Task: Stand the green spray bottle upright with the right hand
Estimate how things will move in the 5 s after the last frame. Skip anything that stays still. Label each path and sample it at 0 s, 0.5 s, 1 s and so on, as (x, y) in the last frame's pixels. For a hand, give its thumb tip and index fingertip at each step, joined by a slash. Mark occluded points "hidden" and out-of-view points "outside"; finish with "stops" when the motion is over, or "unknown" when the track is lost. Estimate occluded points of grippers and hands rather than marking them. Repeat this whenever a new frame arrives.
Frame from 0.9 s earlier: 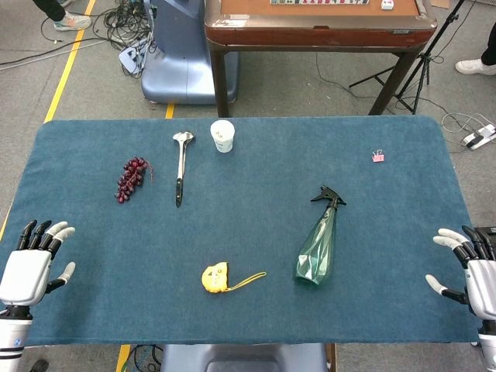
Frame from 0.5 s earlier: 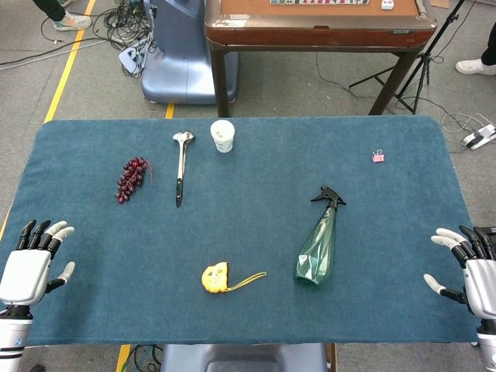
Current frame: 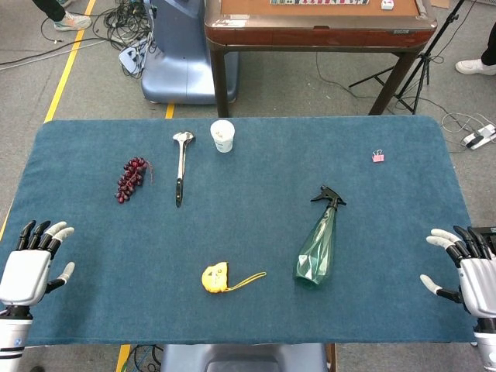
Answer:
green spray bottle: (319, 243) (319, 243) (319, 243) (319, 243) (319, 243) (314, 243) (298, 243) (295, 243) (295, 243) (300, 234) (306, 225)
right hand: (422, 276)/(427, 239) (410, 260)/(405, 231) (398, 250)/(388, 225) (384, 243)/(372, 222) (362, 233)/(348, 219) (334, 226)/(321, 213) (306, 219)/(292, 209) (281, 226)/(266, 213) (288, 255)/(269, 208) (303, 252)/(286, 208) (323, 241)/(307, 194)

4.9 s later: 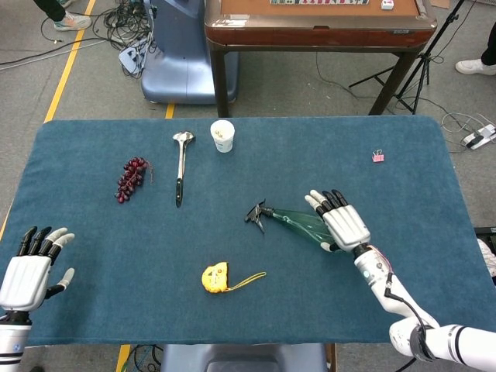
green spray bottle: (305, 226) (314, 224) (314, 224) (314, 224) (313, 224) (302, 222) (289, 215) (279, 212) (276, 214) (286, 213) (290, 219)
right hand: (322, 244)/(306, 197) (326, 231)/(312, 184) (301, 241)/(281, 207) (294, 241)/(275, 217) (291, 239)/(274, 219) (281, 232)/(271, 211) (277, 216)/(272, 193) (272, 210)/(269, 185) (272, 217)/(268, 190) (284, 227)/(278, 186) (291, 232)/(285, 175)

